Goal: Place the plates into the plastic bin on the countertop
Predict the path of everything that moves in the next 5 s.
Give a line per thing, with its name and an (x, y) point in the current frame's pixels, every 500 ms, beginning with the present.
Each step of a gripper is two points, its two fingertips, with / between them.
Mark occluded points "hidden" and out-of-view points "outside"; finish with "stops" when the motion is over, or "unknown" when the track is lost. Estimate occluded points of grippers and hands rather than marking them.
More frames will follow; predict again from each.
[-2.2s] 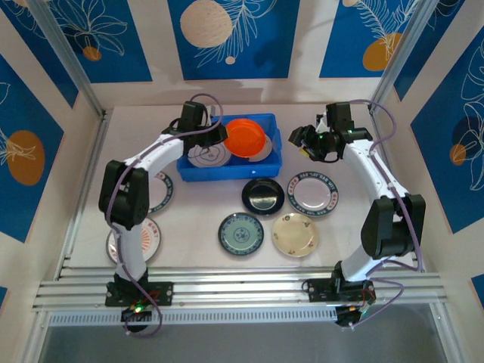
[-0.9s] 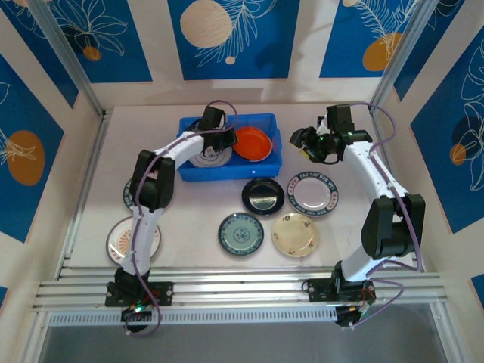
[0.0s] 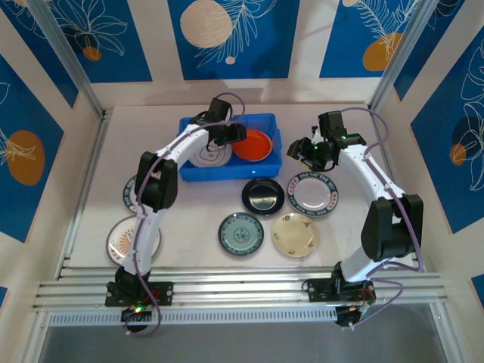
robot's left gripper: (231, 140)/(244, 137) (229, 141)/(247, 139) (228, 136)/(248, 138) (231, 187)/(247, 191) (226, 197)/(242, 201) (215, 210)/(230, 214) (198, 226)/(213, 229) (201, 233)/(212, 234) (211, 232)/(220, 232) (216, 233)/(223, 233) (219, 234)/(221, 233)
robot's right gripper: (291, 156)/(302, 163) (291, 155)/(302, 162) (292, 161)/(303, 167) (288, 186)/(299, 191) (274, 200)/(285, 204) (259, 210)/(270, 212) (254, 214)/(265, 216) (252, 217)/(263, 219) stops

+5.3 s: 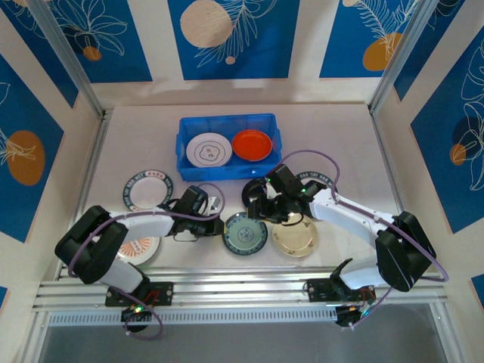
teal patterned plate: (245, 233) (241, 229) (238, 224) (234, 220) (231, 198) (228, 166) (240, 140) (247, 139) (252, 139) (252, 143) (251, 144)
robot's left gripper: (224, 231)/(224, 231) (214, 219)/(214, 219) (214, 219)/(214, 219) (214, 218)/(216, 218) (216, 216)/(217, 215) (209, 167)/(210, 166) (224, 139)/(225, 138) (232, 140)/(233, 140) (239, 140)/(240, 139) (236, 144)/(243, 140) (233, 144)/(242, 140)
robot's right gripper: (250, 216)/(260, 218) (255, 214)/(265, 216) (258, 215)/(258, 215) (257, 214)/(257, 215) (256, 212)/(257, 212) (283, 165)/(294, 170) (290, 160)/(301, 166) (292, 161)/(302, 168) stops

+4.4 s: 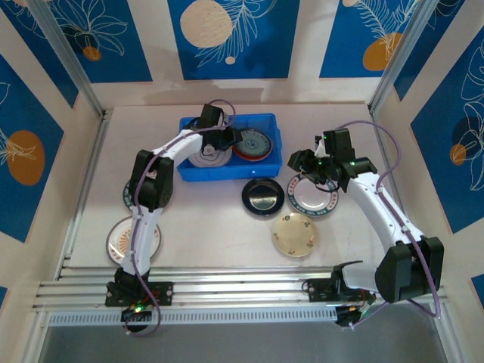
robot's left gripper: (237, 144)/(242, 141) (234, 145)/(243, 140) (230, 139)/(238, 136) (233, 139)/(240, 137) (233, 140)/(240, 138) (207, 126)/(217, 123) (176, 155)/(188, 151) (162, 167)/(175, 161) (164, 170)/(176, 164) (164, 172)/(176, 166) (166, 179)/(178, 173)
robot's right gripper: (291, 164)/(301, 170) (291, 164)/(301, 171) (291, 164)/(301, 170) (292, 166)/(301, 172) (290, 167)/(299, 173) (254, 181)/(261, 183) (210, 195)/(217, 196) (171, 215)/(179, 216) (165, 232)/(173, 232) (161, 233)/(168, 234) (158, 234)/(165, 234)

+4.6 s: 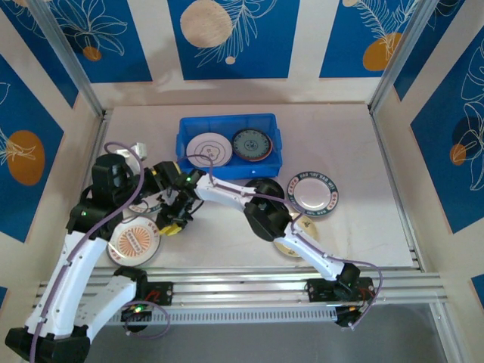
white plate with orange sunburst: (133, 241) (133, 241) (133, 241) (137, 240) (150, 238) (175, 217) (194, 185) (201, 159) (206, 143) (208, 134) (209, 130)
robot's left gripper: (164, 173)/(177, 167) (166, 179)/(178, 173) (167, 184)/(179, 178) (167, 183)/(179, 177) (162, 173)/(175, 167) (154, 163)/(168, 157) (159, 163)/(171, 157) (179, 157)/(180, 157) (185, 144)/(185, 144) (176, 148)/(186, 138) (166, 146)/(180, 136)
robot's right gripper: (161, 234)/(168, 234) (158, 233)/(164, 234) (157, 234)/(163, 235) (160, 235)/(161, 235) (177, 231)/(177, 231) (200, 213)/(200, 213) (227, 183)/(228, 183) (230, 162)/(231, 162) (225, 142)/(228, 144) (231, 130)/(231, 131) (228, 127)/(229, 128)

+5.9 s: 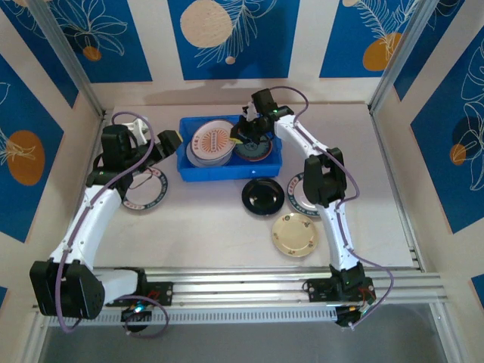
white plate with orange sunburst: (213, 140) (211, 143) (208, 145) (210, 147) (213, 147) (209, 149) stops
robot's left gripper: (165, 147)/(179, 137) (166, 150)/(180, 140) (167, 155)/(180, 145) (167, 155)/(181, 145) (168, 155)/(181, 145) (169, 155)/(182, 145) (169, 158)/(182, 148) (165, 163)/(179, 153) (165, 167)/(179, 157) (151, 171)/(166, 161) (144, 176)/(157, 164)
robot's right gripper: (231, 139)/(231, 139) (226, 141)/(227, 141) (223, 144)/(225, 145) (221, 143)/(231, 146) (225, 144)/(236, 146) (226, 146)/(237, 148) (225, 151)/(235, 153) (224, 135)/(234, 137) (210, 146)/(225, 149) (192, 169)/(208, 174) (179, 204)/(191, 211)

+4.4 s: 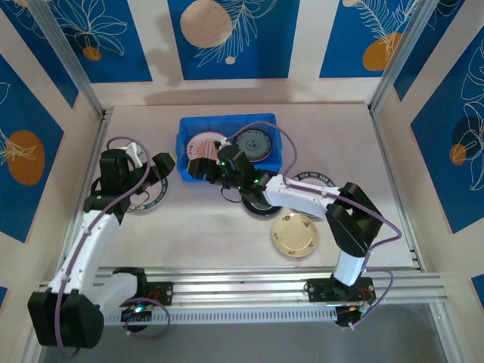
white plate with green lettered rim: (143, 188) (143, 188) (143, 188) (143, 188) (143, 188) (143, 188) (143, 188) (144, 187) (144, 186) (144, 178) (141, 168)
robot's left gripper: (157, 169)/(172, 159) (142, 176)/(156, 163) (137, 186)/(150, 172) (139, 211)/(146, 195) (140, 216)/(144, 204) (142, 214)/(144, 204) (142, 212)/(144, 204) (143, 211)/(144, 205) (144, 210)/(144, 206) (141, 198)/(142, 196) (131, 184)/(131, 183)
robot's right gripper: (192, 166)/(208, 169) (182, 198)/(195, 204) (172, 199)/(184, 205) (183, 180)/(196, 184) (184, 175)/(196, 179) (185, 175)/(197, 179) (186, 176)/(197, 180) (186, 178)/(197, 181) (182, 179)/(194, 181) (176, 185)/(189, 185) (178, 184)/(189, 184)

